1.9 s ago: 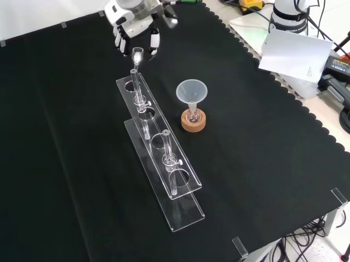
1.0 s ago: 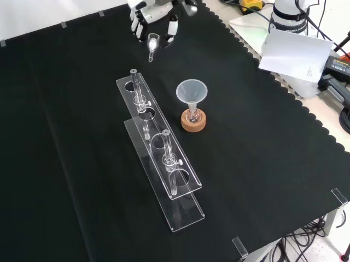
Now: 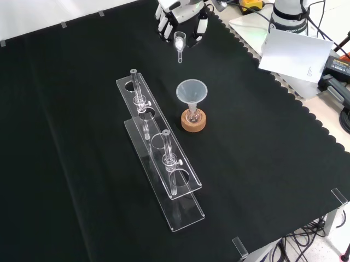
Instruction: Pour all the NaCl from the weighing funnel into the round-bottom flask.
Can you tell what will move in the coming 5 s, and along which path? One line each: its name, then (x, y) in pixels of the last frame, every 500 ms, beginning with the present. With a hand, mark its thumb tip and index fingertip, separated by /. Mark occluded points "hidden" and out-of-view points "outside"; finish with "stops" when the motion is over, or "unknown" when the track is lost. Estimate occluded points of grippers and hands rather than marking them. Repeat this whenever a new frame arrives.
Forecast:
glass weighing funnel: (180, 44) (185, 51) (189, 58) (190, 62) (190, 62) (192, 58) (192, 54) (187, 56) (185, 57) (188, 60) (189, 63)
white five-fingered robot hand: (192, 45)/(168, 41) (197, 51)/(174, 48) (201, 57)/(177, 56) (201, 60)/(178, 60) (201, 60)/(178, 60) (204, 57)/(180, 57) (203, 52)/(180, 52) (198, 55)/(175, 55) (196, 55)/(173, 55) (199, 59)/(176, 59) (201, 60)/(177, 62)

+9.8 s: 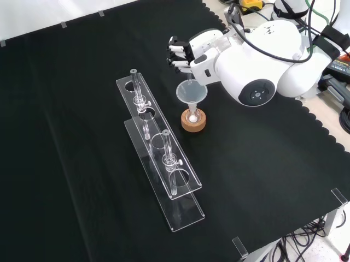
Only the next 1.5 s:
glass weighing funnel: (188, 67) (187, 65) (185, 62) (184, 60)
white five-fingered robot hand: (197, 61)/(177, 70) (197, 59)/(175, 66) (196, 57)/(172, 62) (196, 56)/(170, 57)

